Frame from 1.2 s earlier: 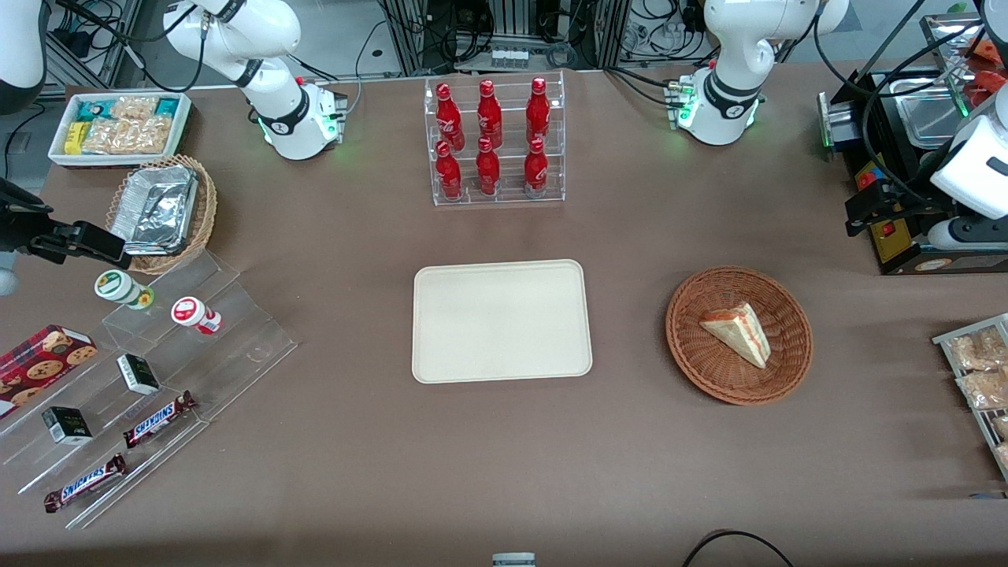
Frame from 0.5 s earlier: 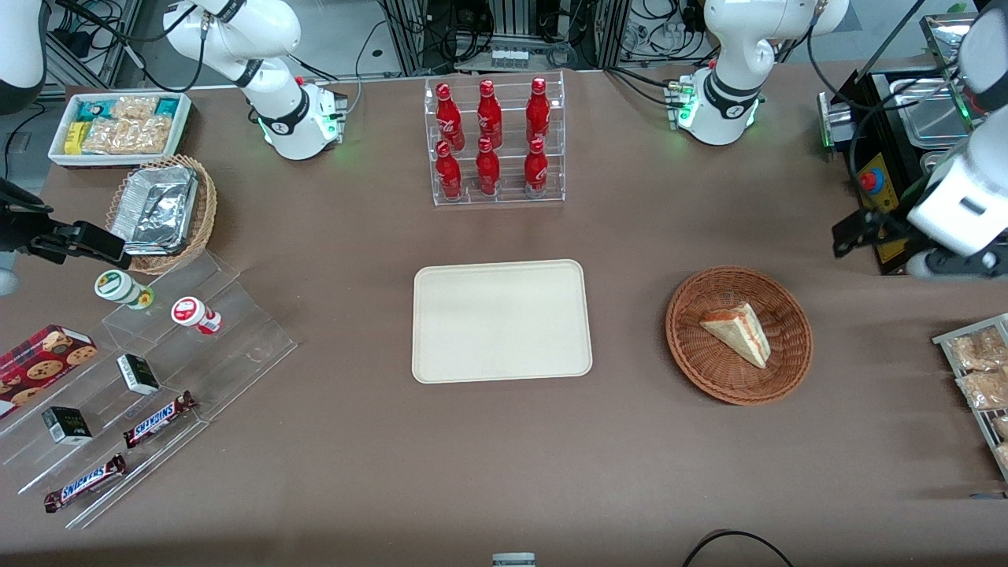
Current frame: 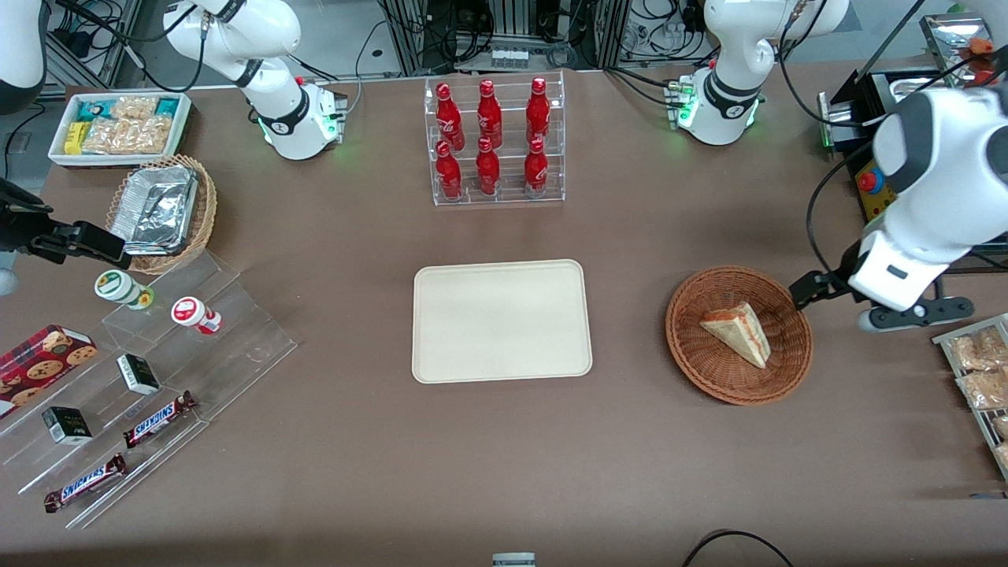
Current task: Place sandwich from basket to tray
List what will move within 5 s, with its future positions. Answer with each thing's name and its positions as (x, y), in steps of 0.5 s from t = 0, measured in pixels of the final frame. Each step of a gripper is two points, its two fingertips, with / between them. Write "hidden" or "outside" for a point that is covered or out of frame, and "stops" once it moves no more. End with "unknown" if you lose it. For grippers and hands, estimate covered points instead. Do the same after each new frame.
triangular sandwich: (739, 332) (739, 332) (739, 332) (739, 332) (739, 332) (729, 330) (713, 326) (698, 323) (605, 322) (535, 323) (508, 322)
gripper: (797, 305)/(851, 297) (764, 321)/(805, 301) (728, 318)/(763, 294) (730, 324)/(763, 300) (730, 331)/(760, 307) (735, 328)/(748, 317) (747, 318)/(755, 312) (703, 307)/(710, 303) (595, 301)/(602, 300) (527, 301)/(534, 301) (503, 307)/(510, 307)

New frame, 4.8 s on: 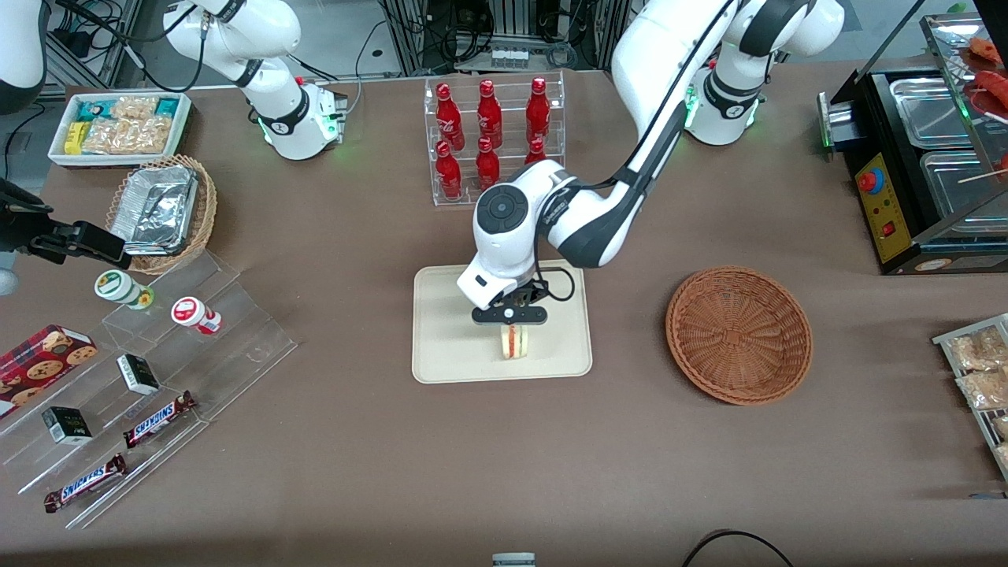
gripper: (511, 306)/(518, 306) (496, 302)/(503, 303) (492, 302)/(509, 303) (473, 302)/(516, 304) (497, 309)/(547, 304) (568, 302)/(623, 288) (681, 299)/(741, 281) (779, 271)/(843, 260) (831, 220)/(897, 217) (845, 215)/(910, 211) (845, 231)/(912, 228)

